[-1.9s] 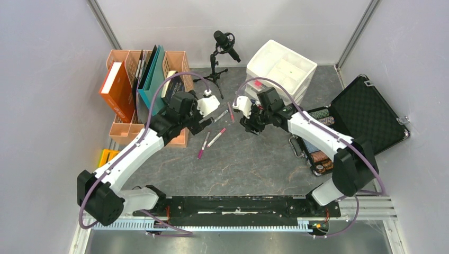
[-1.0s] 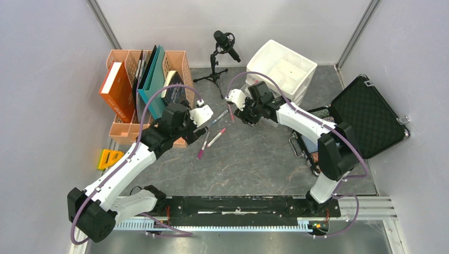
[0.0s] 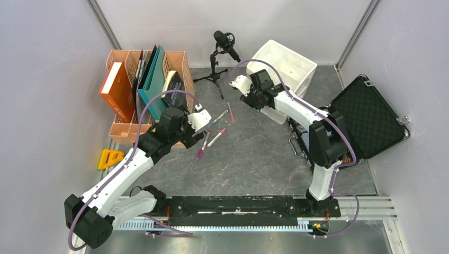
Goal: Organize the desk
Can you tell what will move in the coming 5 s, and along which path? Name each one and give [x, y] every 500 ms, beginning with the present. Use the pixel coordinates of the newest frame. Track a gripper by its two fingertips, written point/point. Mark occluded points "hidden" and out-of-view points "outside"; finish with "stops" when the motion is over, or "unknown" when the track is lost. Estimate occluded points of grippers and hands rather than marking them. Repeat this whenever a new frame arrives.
white drawer unit: [279, 79] [279, 79] [279, 79] [279, 79] [279, 79] [276, 82] [272, 85] [269, 88] stops
clear plastic drawer: [272, 105] [272, 105] [272, 105] [272, 105] [272, 105] [270, 107] [267, 111] [264, 114] [263, 115] [262, 116] [259, 119]
robot's left gripper: [183, 117]/[195, 134] [191, 120]/[203, 136] [220, 111]/[234, 120] [237, 109]/[250, 111] [244, 112]/[256, 108] [256, 111]/[263, 106] [254, 117]/[259, 112] [255, 116]/[260, 111] [257, 119]/[260, 113] [256, 120]/[258, 114] [251, 126]/[253, 122]
robot's right gripper: [254, 106]/[258, 99] [260, 106]/[264, 98] [262, 97]/[269, 86] [279, 92]/[287, 83] [281, 92]/[283, 90] [280, 92]/[281, 90] [273, 95]/[273, 93] [272, 100]/[272, 99] stops

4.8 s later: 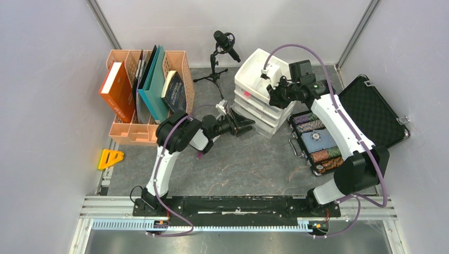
robot's left gripper: [252, 126]/[254, 121] [248, 131]/[251, 128] [246, 106]/[254, 117] [244, 110]/[245, 127] [248, 118]/[245, 134] [253, 121]/[247, 137] [246, 129]/[239, 144] [245, 122]/[242, 141] [221, 107]/[230, 124] [207, 111]/[217, 122] [207, 114]/[213, 121]
robot's right gripper: [271, 102]/[271, 102] [271, 102]/[272, 101] [271, 102]/[272, 102] [271, 102]/[272, 101] [271, 102]/[272, 101] [271, 101]/[272, 100] [272, 99]/[272, 98] [275, 96]/[275, 95] stops

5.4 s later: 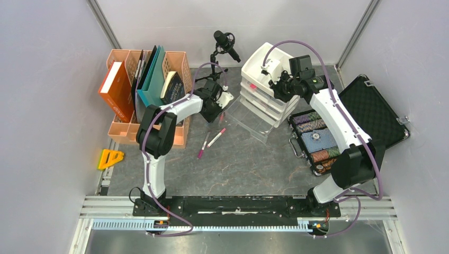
white marker with red cap: [216, 138] [216, 138] [216, 138] [216, 138] [216, 138] [216, 138] [216, 138] [217, 138] [218, 139] [221, 135] [227, 126]
robot's left gripper: [209, 118]/[212, 122] [208, 121]/[209, 122] [212, 107]/[213, 108] [237, 116]/[237, 118] [245, 105]/[243, 113] [235, 102]/[235, 117] [210, 116]/[218, 130] [213, 131]/[220, 141] [215, 136]/[219, 141] [219, 141]/[220, 142] [237, 118]/[237, 120]

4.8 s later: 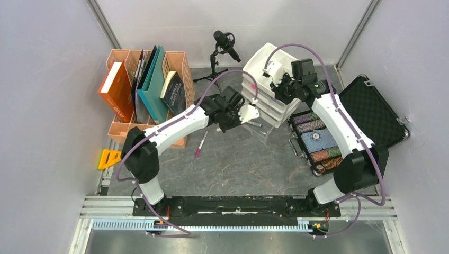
white marker with red cap: [227, 126] hidden hidden [253, 116] [253, 116] [253, 116] [253, 116] [253, 116] hidden hidden hidden
robot's left gripper: [231, 126]/[231, 127] [247, 112]/[247, 114] [253, 106]/[250, 114] [228, 105]/[230, 122] [210, 111]/[221, 122] [215, 116]/[226, 123] [219, 119]/[225, 123] [219, 120]/[220, 121] [204, 110]/[206, 110] [225, 113]/[225, 115] [243, 114]/[242, 116]

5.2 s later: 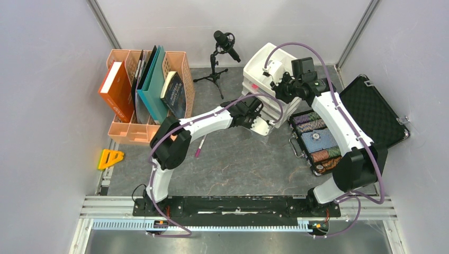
white marker with magenta cap: [201, 144] [201, 144] [201, 144] [201, 144] [201, 143] [206, 133] [214, 117] hidden hidden hidden [254, 114]
robot's left gripper: [243, 112]/[241, 117] [241, 98]/[238, 111] [202, 117]/[211, 131] [196, 136]/[206, 146] [199, 142]/[204, 147] [204, 143]/[204, 143] [215, 118]/[215, 118] [242, 110]/[242, 110] [249, 113]/[247, 119] [242, 98]/[241, 112] [199, 97]/[209, 114]
robot's right gripper: [278, 95]/[279, 95] [278, 96]/[279, 95] [278, 96]/[279, 95] [278, 96]/[279, 95] [278, 96]/[279, 95] [277, 99]/[282, 93] [278, 93]/[285, 85] [282, 99]/[288, 91] [286, 105]/[293, 96] [285, 108]/[292, 99] [266, 92]/[272, 82]

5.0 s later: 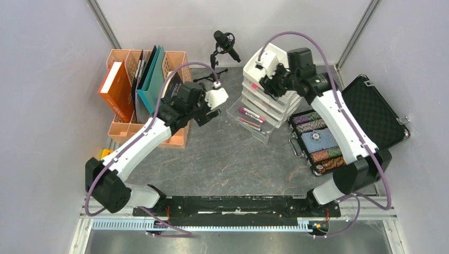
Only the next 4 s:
white drawer unit: [275, 84] [275, 84] [275, 84] [272, 84] [269, 84] [263, 87] [260, 89] stops
thin pink pen: [249, 123] [249, 123] [249, 123] [251, 124] [252, 125] [252, 130] [252, 132] [254, 129] [256, 126]
robot's left gripper: [198, 98]/[208, 114] [189, 106]/[202, 122] [198, 110]/[209, 126] [202, 111]/[213, 127] [205, 112]/[214, 129] [219, 121]/[222, 141] [231, 128]/[229, 147] [240, 128]/[236, 147] [243, 118]/[239, 132]
robot's right gripper: [264, 91]/[271, 81] [249, 80]/[254, 71] [249, 78]/[251, 76] [249, 80]/[251, 77] [246, 81]/[247, 79] [240, 88]/[241, 87] [238, 98]/[238, 98] stops

